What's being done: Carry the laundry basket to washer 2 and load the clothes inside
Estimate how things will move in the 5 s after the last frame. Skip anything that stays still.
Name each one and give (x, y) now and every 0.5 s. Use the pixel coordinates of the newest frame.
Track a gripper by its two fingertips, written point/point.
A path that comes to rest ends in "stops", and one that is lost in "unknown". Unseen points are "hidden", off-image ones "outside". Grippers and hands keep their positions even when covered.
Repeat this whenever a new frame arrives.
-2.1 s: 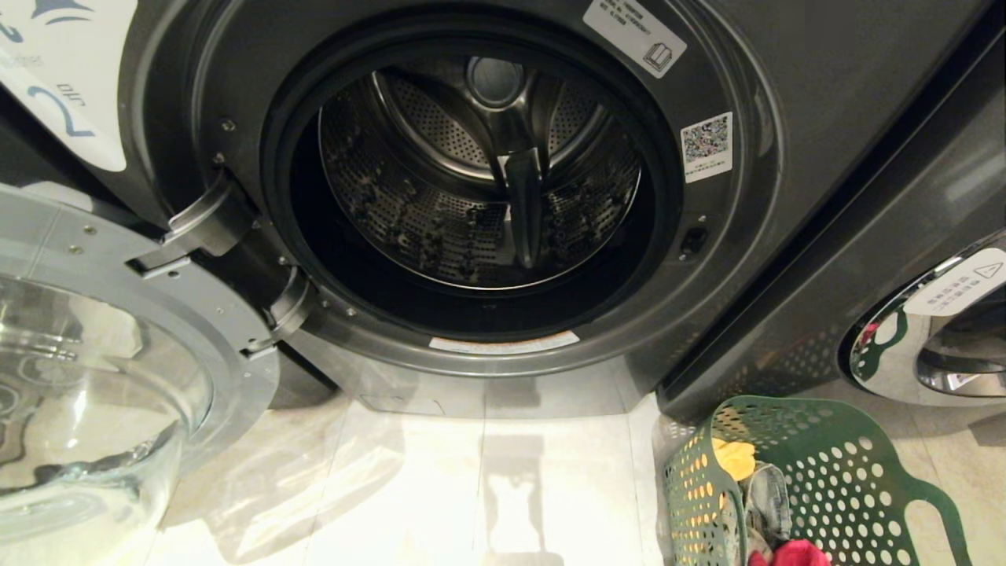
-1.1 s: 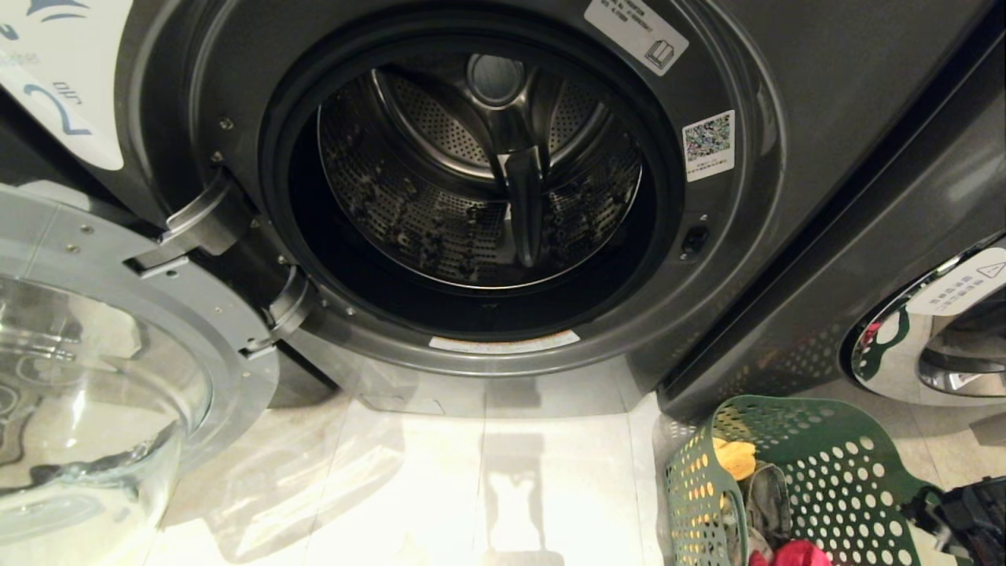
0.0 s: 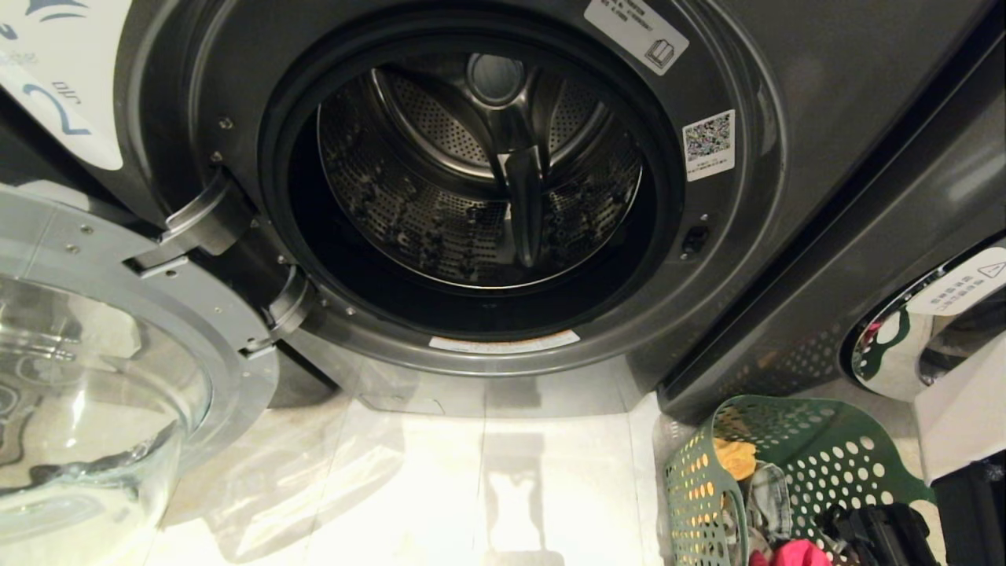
robot's right gripper: outside outside (752, 554)/outside (754, 531)/(814, 544) (744, 508)/(796, 517) (726, 509)/(772, 517) (719, 504)/(760, 517) (712, 493)/(748, 508) (702, 484)/(735, 500) (689, 479)/(721, 493) (686, 487)/(722, 501)

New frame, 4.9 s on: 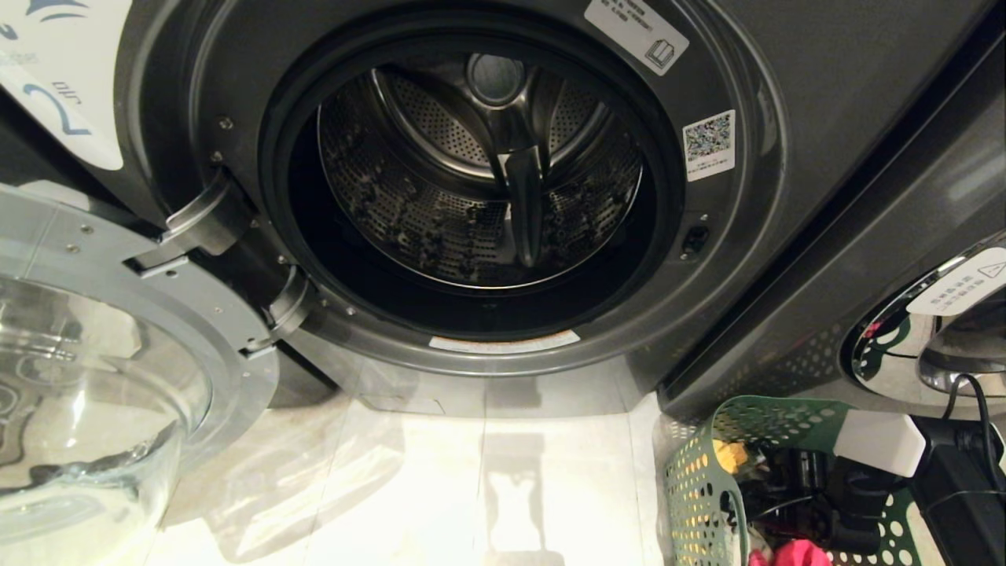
yellow garment: (726, 476) (726, 476) (726, 476) (729, 478) (743, 477) (766, 469) (774, 454) (773, 440) (655, 401) (550, 321) (473, 252)
grey-green garment: (759, 511) (759, 511) (759, 511) (761, 511) (774, 512) (801, 507) (815, 474) (822, 444) (730, 410) (625, 349) (531, 299)
pink-red garment: (789, 557) (789, 557) (789, 557) (792, 557) (800, 559) hidden hidden (754, 546) hidden (754, 544) (754, 544)
robot's right gripper: (686, 487)/(722, 500) (685, 492)/(721, 506) (694, 495)/(718, 504) (708, 503)/(714, 505) (731, 499)/(738, 502) (781, 493)/(789, 495) (841, 515)/(852, 512) (802, 472)/(811, 460) (699, 402)/(709, 387) (568, 331)/(581, 320) (498, 253)/(511, 247)

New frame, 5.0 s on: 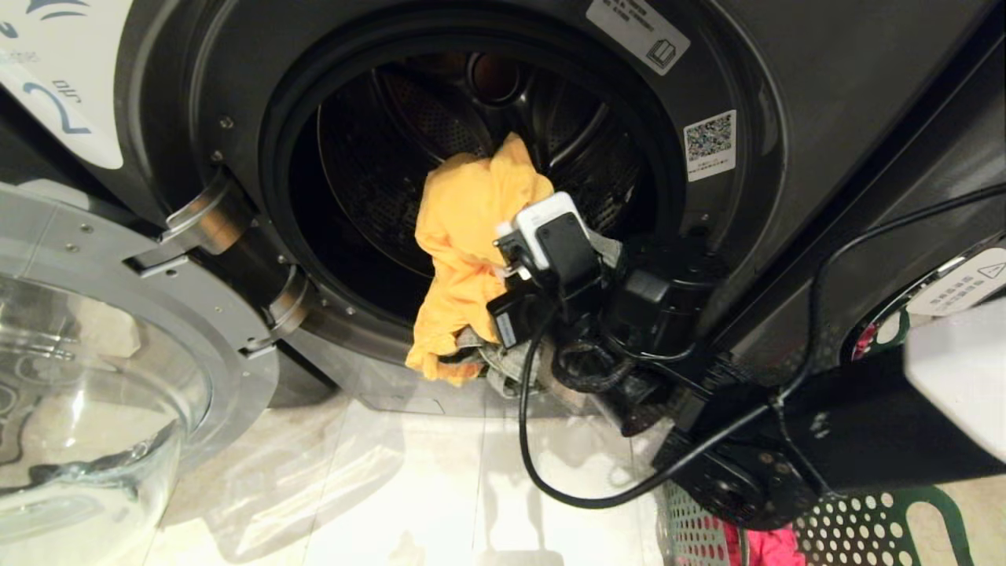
yellow garment: (473, 252) (458, 196) (463, 179) (484, 202) (487, 217) (466, 242) (454, 252) stops
grey-green garment: (531, 299) (536, 240) (542, 212) (545, 214) (544, 222) (510, 228) (493, 228) stops
robot's right gripper: (498, 253)/(511, 247) (472, 182)/(488, 179) (473, 166)/(488, 163) (498, 206)/(510, 206) (510, 224)/(522, 223) (501, 220)/(542, 216) (496, 254)/(555, 242) (554, 375)/(622, 336) (705, 478)/(767, 449) (914, 523)/(918, 523) outside

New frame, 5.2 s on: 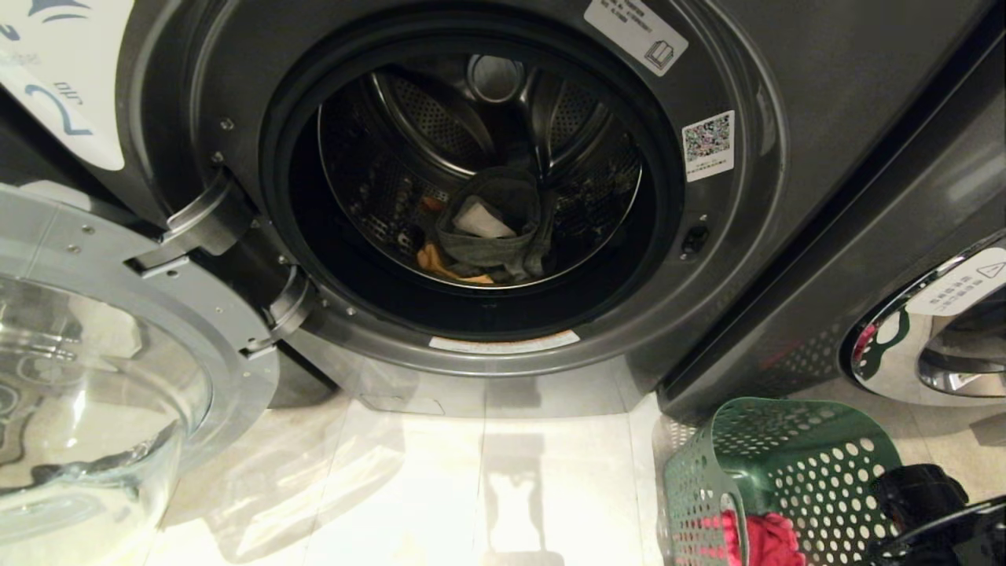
pink-red garment: (754, 544) (754, 544) (754, 544) (754, 544) (754, 544) (754, 544) (757, 544) (772, 539) (796, 522) (807, 506) (779, 467)
robot's right gripper: outside outside (762, 561)/outside (743, 543)/outside (744, 545)/(803, 562) (753, 562)/outside outside outside outside (867, 533)/(875, 530) (819, 470)/(827, 464)

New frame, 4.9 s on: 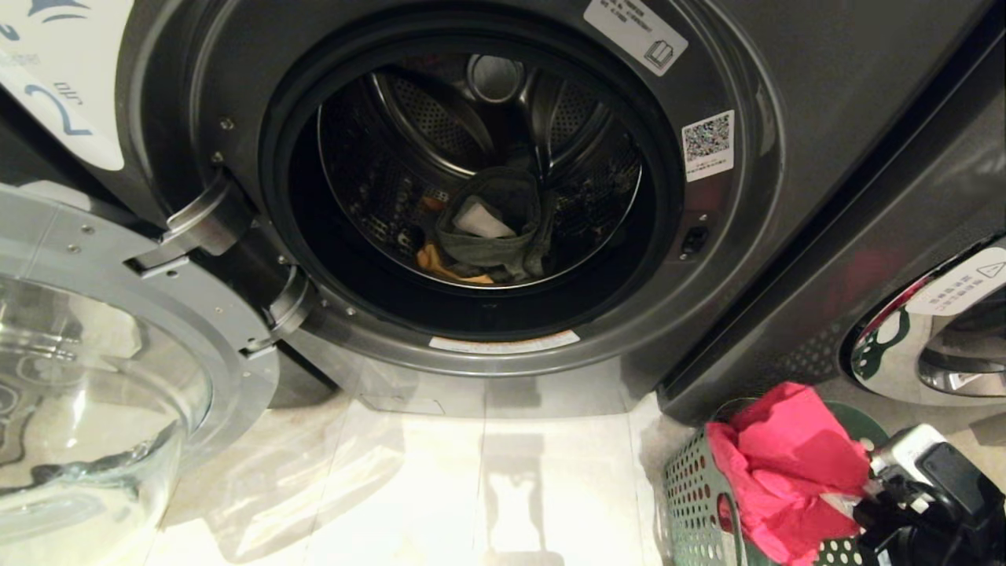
pink-red garment: (787, 472) (727, 439) (667, 407) (610, 373) (563, 336) (516, 299) (490, 282) (496, 297) (501, 302) stops
robot's right gripper: (821, 478)/(829, 472) (807, 447)/(814, 440) (741, 418)/(749, 408) (627, 340)/(636, 331) (536, 270)/(546, 264) (480, 197)/(490, 194) (526, 167)/(534, 167) (532, 204)/(539, 203) (526, 215)/(542, 213) (485, 222)/(540, 214) (478, 262)/(546, 248)

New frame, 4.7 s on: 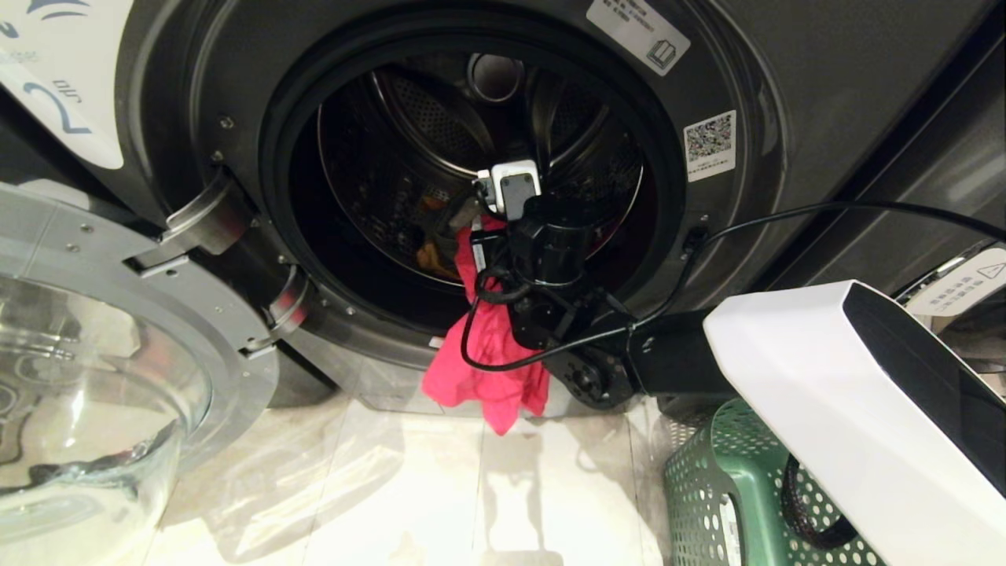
pink-red garment: (509, 299) (506, 302) (506, 302) (506, 302) (506, 302) (506, 302) (507, 300) (509, 295) (510, 266) (514, 247) (517, 242)
robot's right gripper: (480, 217)/(543, 209) (480, 311)/(554, 297) (496, 354)/(569, 351) (510, 364)/(576, 366) (491, 351)/(557, 354) (488, 344)/(550, 349) (506, 351)/(540, 354) (506, 341)/(512, 341) (485, 264)/(492, 264) (512, 212)/(519, 211) (502, 202)/(545, 192)

